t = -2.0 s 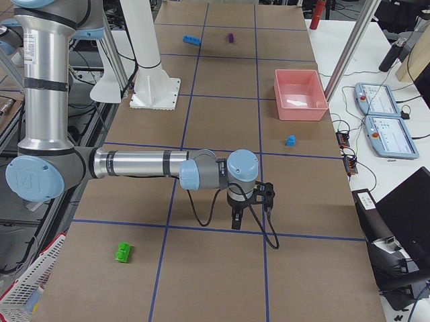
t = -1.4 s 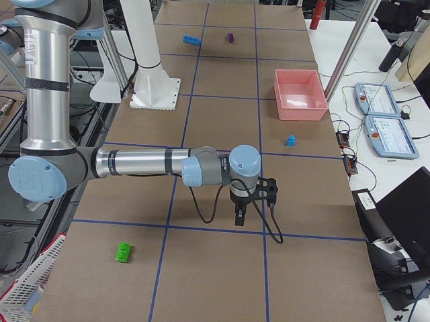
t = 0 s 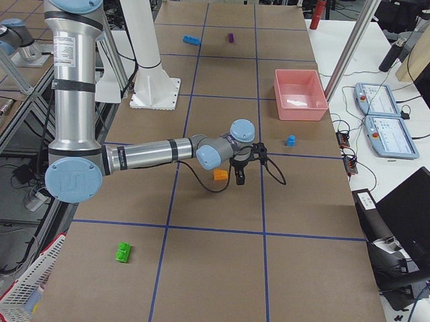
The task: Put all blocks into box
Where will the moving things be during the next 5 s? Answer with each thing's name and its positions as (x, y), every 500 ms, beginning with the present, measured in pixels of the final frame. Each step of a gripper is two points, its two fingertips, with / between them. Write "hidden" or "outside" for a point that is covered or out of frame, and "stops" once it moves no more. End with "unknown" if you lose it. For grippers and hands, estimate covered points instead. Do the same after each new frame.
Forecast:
orange block: (220, 174) (220, 174) (220, 174) (221, 174) (225, 171) (231, 164) (240, 149) (250, 133) (260, 118) (264, 108) (270, 101)
robot's left gripper: (247, 1)/(245, 6) (248, 1)/(245, 6) (248, 1)/(245, 6) (248, 1)/(245, 6) (248, 1)/(246, 6) (246, 9)/(243, 14) (240, 22)/(233, 26) (238, 25)/(228, 28) (235, 31)/(224, 33) (236, 33)/(226, 36) (235, 36)/(225, 38)
robot's right gripper: (236, 165)/(239, 183) (229, 163)/(233, 180) (224, 166)/(227, 182) (219, 171)/(221, 185) (217, 174)/(217, 180) (226, 163)/(227, 170) (235, 148)/(236, 154) (244, 134)/(245, 140) (254, 118)/(254, 125) (258, 107)/(259, 113) (262, 99)/(262, 106)

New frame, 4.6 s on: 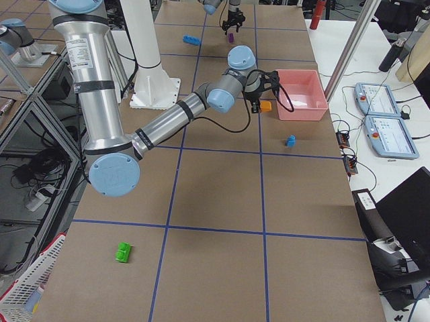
orange block: (265, 106) (271, 100) (278, 94) (290, 90) (300, 89) hidden hidden hidden hidden hidden hidden
purple block: (230, 38) (230, 38) (229, 38) (228, 39) (230, 40) (238, 41) (246, 42) hidden hidden hidden (299, 73)
robot's left gripper: (236, 34)/(226, 36) (235, 37)/(225, 39) (231, 39)/(228, 40) (229, 40)/(226, 41) (231, 42)/(228, 42) (235, 43)/(232, 44) (247, 44)/(244, 44) (273, 51)/(271, 52) (294, 56)/(293, 58) (299, 71)/(298, 74) (299, 75)/(299, 78)
robot's right gripper: (259, 105)/(259, 112) (262, 98)/(263, 104) (271, 93)/(272, 99) (285, 91)/(285, 97) (297, 88)/(298, 93) (298, 92)/(299, 97) (297, 92)/(299, 100) (297, 84)/(301, 96) (292, 86)/(297, 99) (285, 100)/(291, 114) (286, 110)/(292, 123)

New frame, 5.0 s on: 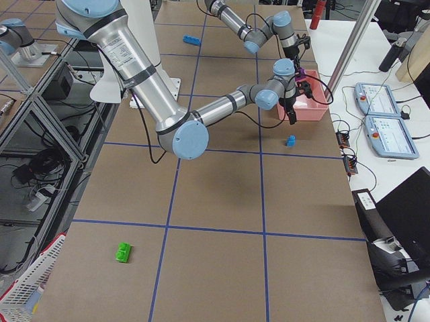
purple block: (299, 73) (295, 86) (292, 95) stops
small blue block: (291, 141) (291, 141) (291, 141) (291, 140) (291, 140) (294, 130) (301, 108) (306, 89) (300, 95) (295, 99) (292, 99)
robot's left gripper: (299, 75)/(299, 78) (300, 70)/(299, 78) (301, 68)/(300, 76) (300, 60)/(298, 66) (291, 47)/(288, 53) (279, 33)/(275, 37) (257, 27)/(252, 31) (233, 28)/(228, 32) (220, 23)/(215, 28) (207, 25)/(202, 31) (202, 26)/(197, 32)
robot's right gripper: (286, 111)/(292, 124) (291, 124)/(297, 137) (290, 131)/(296, 143) (288, 135)/(294, 147) (290, 139)/(293, 144) (297, 128)/(299, 132) (304, 103)/(306, 109) (305, 84)/(307, 89) (302, 86)/(303, 90) (302, 80)/(304, 90) (294, 66)/(296, 79)

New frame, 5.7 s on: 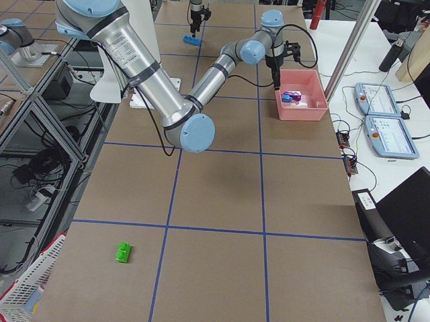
long blue block: (191, 40) (191, 40) (193, 40) (198, 37) (203, 35) (228, 41) (236, 44) (241, 47) (246, 49) stops
robot's left gripper: (196, 36)/(192, 41) (194, 39)/(190, 43) (193, 39)/(191, 41) (192, 32)/(190, 33) (203, 36)/(202, 37) (230, 42)/(229, 43) (245, 48)/(245, 49) (247, 49)/(247, 50) stops
robot's right gripper: (273, 81)/(275, 95) (272, 91)/(275, 105) (267, 105)/(271, 120) (256, 129)/(261, 145) (239, 160)/(243, 178) (214, 192)/(218, 211) (181, 223)/(181, 245) (149, 249)/(146, 274) (135, 245)/(135, 269) (137, 248)/(125, 270) (134, 251)/(117, 271)

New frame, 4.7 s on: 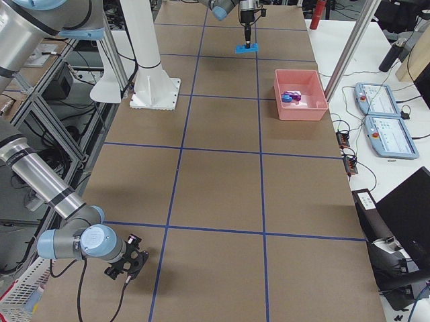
long blue block: (247, 48) (247, 47) (248, 45) (251, 47) (255, 49) (259, 51) (260, 51) stops
robot's left gripper: (248, 49)/(248, 50) (250, 47)/(249, 48) (250, 46)/(250, 46) (252, 46)/(252, 47) (261, 52)/(261, 53) (261, 52)/(261, 53) stops
robot's right gripper: (136, 250)/(121, 271) (131, 252)/(111, 270) (132, 252)/(110, 265) (133, 252)/(111, 263) (135, 252)/(112, 261) (139, 249)/(116, 256) (138, 244)/(116, 251) (134, 246)/(112, 252) (136, 249)/(113, 255) (134, 251)/(118, 254) (133, 249)/(125, 251)

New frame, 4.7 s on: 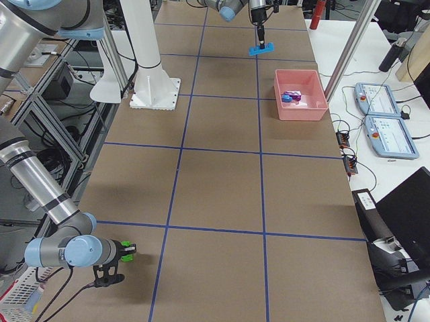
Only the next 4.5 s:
long blue block: (261, 50) (263, 51) (271, 56) (283, 66) (292, 76) (299, 85) (305, 94) stops
green block: (126, 251) (133, 246) (153, 243) (183, 242) (216, 222) (252, 187) (288, 152) (294, 123) (297, 105) (299, 89)
robot's left gripper: (263, 50)/(263, 50) (263, 50)/(263, 50) (270, 57)/(270, 58) (283, 68)/(283, 69) (297, 72)/(298, 74) (304, 72)/(305, 74) (303, 66)/(306, 72) (298, 48)/(302, 54) (290, 35)/(291, 42) (283, 30)/(284, 38)
robot's right gripper: (131, 251)/(123, 253) (136, 247)/(128, 248) (150, 242)/(142, 244) (178, 241)/(171, 245) (228, 224)/(221, 231) (271, 187)/(266, 196) (286, 147)/(283, 156) (292, 109)/(292, 118) (293, 87)/(294, 94) (296, 79)/(297, 84)

